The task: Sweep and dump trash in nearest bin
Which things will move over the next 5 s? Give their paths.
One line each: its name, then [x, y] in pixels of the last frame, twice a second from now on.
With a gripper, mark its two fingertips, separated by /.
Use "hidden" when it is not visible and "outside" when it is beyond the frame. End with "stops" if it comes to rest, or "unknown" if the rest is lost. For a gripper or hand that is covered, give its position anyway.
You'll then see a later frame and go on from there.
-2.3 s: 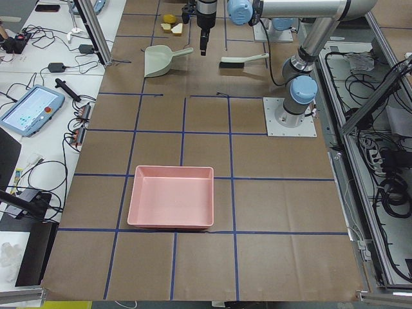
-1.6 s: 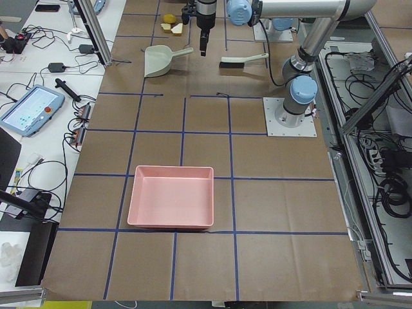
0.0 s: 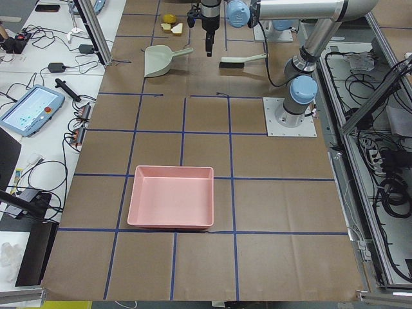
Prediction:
robot's left gripper: [210, 57]/[212, 45] [226, 52]/[226, 41] [235, 50]/[235, 40] [243, 55]/[243, 43] [248, 60]/[246, 49] [247, 60]/[247, 49] [248, 62]/[247, 51] [251, 63]/[250, 52] [254, 64]/[253, 55] stops

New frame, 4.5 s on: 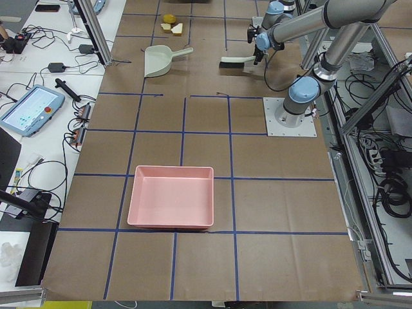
hand brush with black bristles: [239, 62] [239, 62] [239, 62] [238, 60] [232, 57] [220, 61] [206, 67] [195, 68] [185, 68] stops
robot's left gripper: [255, 65]/[254, 57] [254, 64]/[254, 57] [254, 63]/[254, 58] [254, 62]/[254, 58] [248, 57]/[247, 54] [234, 59]/[234, 56] [224, 66]/[223, 63] [210, 69]/[210, 66] [202, 67]/[202, 64] stops
robot's right gripper: outside outside outside outside outside outside outside outside [193, 5]/outside [188, 20]/[189, 11] [183, 34]/[184, 24]

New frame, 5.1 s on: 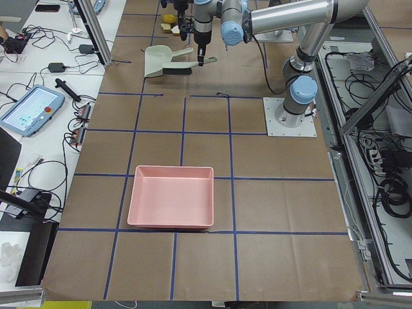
pale green dustpan: [162, 59] [162, 59] [162, 59] [162, 59] [162, 59] [162, 59] [161, 55] [159, 47] [161, 36] [165, 23] [169, 10]
robot's right gripper: [182, 36]/[183, 26] [182, 45]/[183, 35] [178, 56]/[178, 46] [178, 59]/[177, 49] [181, 60]/[180, 50] [181, 60]/[180, 51] [180, 58]/[180, 55] [179, 49]/[179, 45] [182, 29]/[182, 26] [187, 10]/[186, 7] outside

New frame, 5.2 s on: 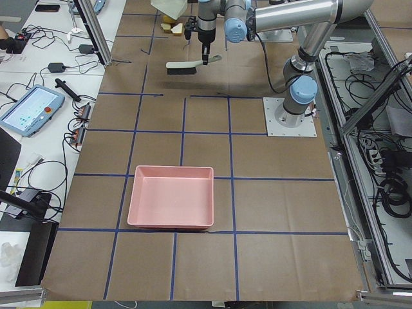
hand brush with black bristles: [188, 66] [189, 66] [190, 66] [190, 64] [191, 61] [185, 50] [179, 38] [175, 29] [175, 31] [178, 30] [180, 27]
robot's left gripper: [205, 65]/[206, 62] [206, 65]/[206, 62] [206, 66]/[207, 62] [208, 64]/[208, 60] [207, 59]/[207, 56] [197, 45]/[197, 42] [191, 36]/[192, 33] [189, 29]/[189, 27] [189, 31]/[189, 29] [193, 32]/[194, 30] [194, 27]/[194, 25]

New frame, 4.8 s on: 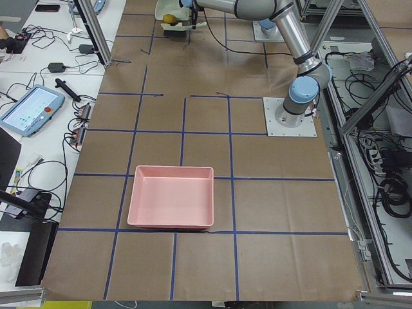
hand brush with black bristles: [180, 29] [181, 24] [182, 18] [185, 10] [188, 5] [190, 6] [192, 10] [197, 19] [204, 30] [215, 39] [225, 48]
round yellow-brown lump: [169, 19] [171, 13] [172, 9] [171, 6] stops
yellow sponge piece: [165, 26] [166, 23] [167, 18] [168, 14] [167, 12] [166, 12] [165, 12] [165, 13] [165, 15] [164, 13] [166, 9]
bread piece: [178, 27] [179, 21] [181, 15] [181, 14] [182, 14] [182, 15] [182, 15] [181, 15] [180, 16] [180, 14] [182, 10]
robot's left gripper: [194, 30]/[194, 28] [194, 24]/[195, 22] [197, 19]/[197, 16] [199, 12]/[199, 9] [202, 5]/[202, 2] [204, 7]/[204, 4] [207, 10]/[207, 7] [210, 18]/[210, 15] [219, 28]/[219, 26] [230, 37]/[229, 35] [242, 48]/[241, 45]

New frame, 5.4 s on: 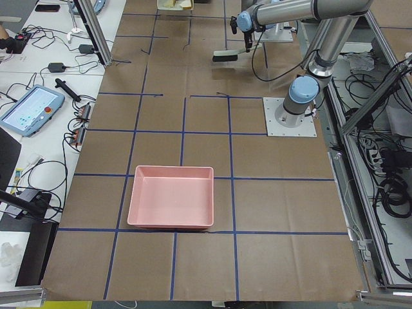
hand brush with black bristles: [231, 54] [232, 55] [232, 57] [232, 58] [232, 60] stops
robot's left gripper: [248, 53]/[247, 50] [248, 55]/[248, 53] [248, 58]/[248, 55] [248, 59]/[248, 56] [248, 61]/[248, 58] [247, 63]/[247, 60] [248, 63]/[247, 60] [247, 63]/[247, 60] [247, 63]/[247, 60] [247, 63]/[246, 58] [241, 59]/[240, 50]

